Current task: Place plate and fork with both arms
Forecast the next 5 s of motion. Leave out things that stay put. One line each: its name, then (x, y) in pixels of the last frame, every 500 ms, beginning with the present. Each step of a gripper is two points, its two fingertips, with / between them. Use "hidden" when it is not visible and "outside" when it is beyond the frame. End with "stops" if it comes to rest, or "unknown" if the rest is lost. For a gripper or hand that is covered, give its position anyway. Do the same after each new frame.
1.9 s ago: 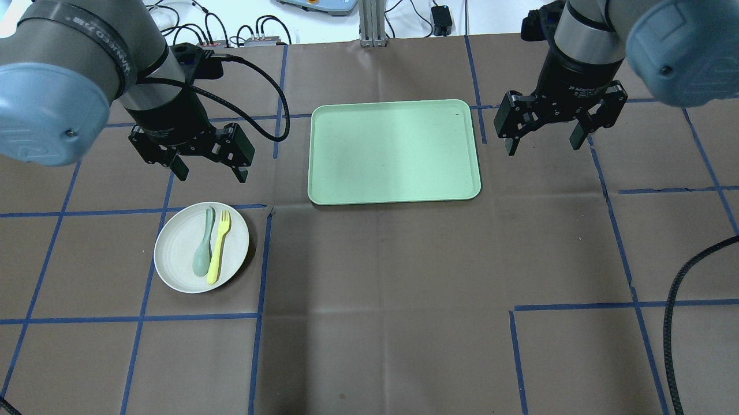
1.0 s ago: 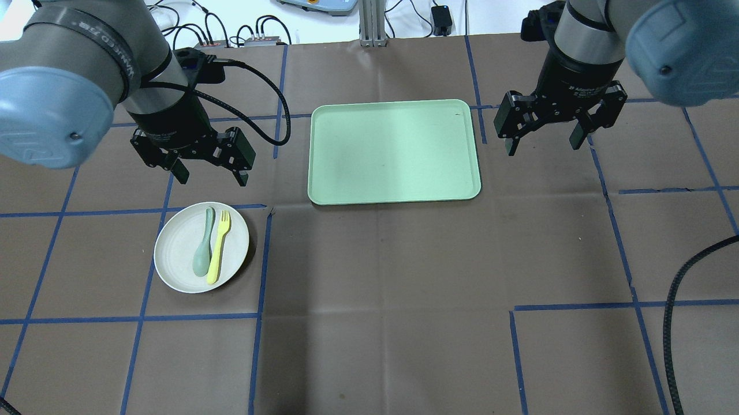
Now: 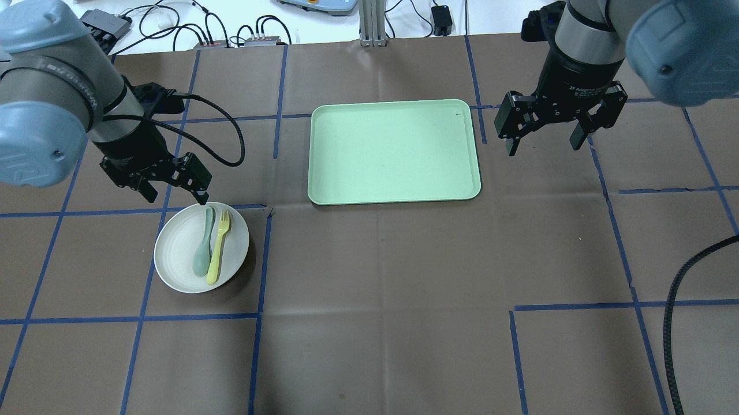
white round plate: (201, 247) (201, 247) (201, 247) (201, 247) (202, 247) (206, 250) (211, 247) (252, 218) (300, 190) (347, 163) (373, 146)
yellow plastic fork: (219, 247) (219, 247) (219, 247) (219, 247) (220, 247) (222, 249) (227, 247) (268, 216) (314, 190) (360, 163) (385, 146)
pale green spoon: (204, 243) (204, 243) (204, 243) (204, 243) (205, 243) (209, 245) (214, 242) (254, 214) (300, 188) (347, 163) (372, 146)
robot's left gripper: (158, 198)/(205, 200) (130, 219)/(169, 224) (127, 228)/(162, 231) (144, 237)/(175, 243) (160, 240)/(185, 247) (170, 244)/(175, 246) (172, 237)/(174, 237) (209, 217)/(211, 217) (271, 183)/(273, 182) (318, 154)/(320, 153) (332, 154)/(333, 154)

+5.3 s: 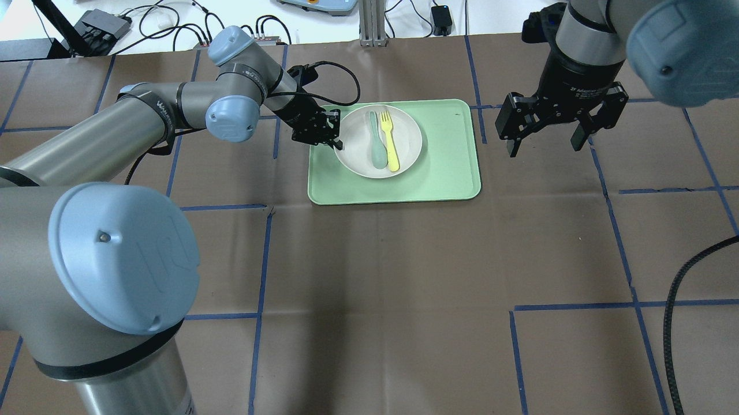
robot's left gripper: (338, 147)/(339, 146) (343, 143)/(345, 142) (340, 138)/(342, 137) (340, 138)/(343, 137) (329, 135)/(347, 128) (265, 131)/(308, 123) (210, 148)/(266, 142) (196, 173)/(254, 167) (200, 182)/(257, 177) (198, 184)/(256, 180) (179, 186)/(238, 187)
robot's right gripper: (513, 152)/(572, 146) (514, 153)/(572, 146) (514, 152)/(572, 146) (513, 151)/(572, 147) (514, 150)/(573, 147) (513, 149)/(573, 147) (512, 143)/(572, 140) (505, 129)/(564, 127) (443, 92)/(497, 89) (382, 92)/(428, 88) (379, 112)/(418, 108)

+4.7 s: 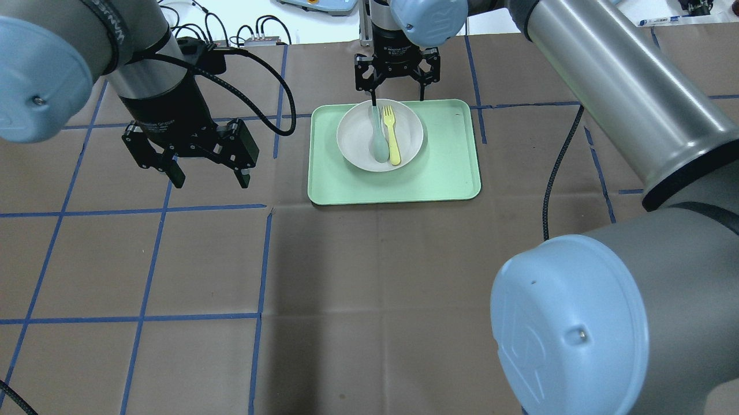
yellow plastic fork: (391, 135) (391, 135) (391, 135) (391, 135) (391, 135) (391, 135) (391, 135) (395, 135) (393, 132) (389, 124) (402, 119)
robot's left gripper: (187, 184)/(246, 183) (183, 193)/(242, 195) (187, 195)/(246, 198) (190, 186)/(249, 189) (199, 184)/(257, 185) (198, 185)/(257, 186) (199, 185)/(257, 186) (198, 186)/(256, 187) (197, 186)/(255, 188) (203, 187)/(260, 189) (207, 188)/(262, 190)
robot's right gripper: (377, 101)/(421, 96) (380, 120)/(417, 116) (386, 132)/(412, 129) (390, 136)/(409, 134) (390, 141)/(407, 139) (390, 143)/(406, 142) (389, 141)/(405, 140) (394, 141)/(401, 141) (392, 138)/(400, 138) (387, 131)/(395, 131) (397, 124)/(405, 124)

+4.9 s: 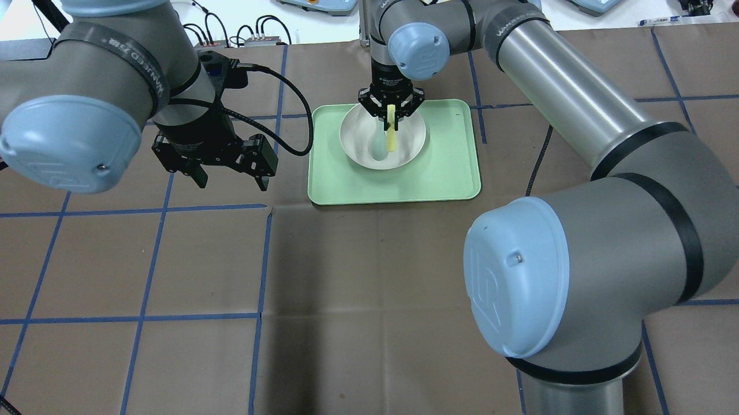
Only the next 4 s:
yellow plastic fork: (391, 120) (431, 116) (445, 128) (453, 140) stops
robot's left gripper: (208, 185)/(263, 187) (195, 195)/(253, 197) (184, 186)/(244, 190) (186, 183)/(246, 186) (197, 187)/(256, 188) (204, 189)/(262, 189) stops
robot's right gripper: (391, 126)/(399, 126) (424, 121)/(432, 121) (452, 131)/(460, 131) (450, 145)/(458, 145) (445, 140)/(469, 140) (452, 120)/(495, 119) (495, 115)/(547, 110) (510, 146)/(567, 140) (510, 151)/(568, 145)

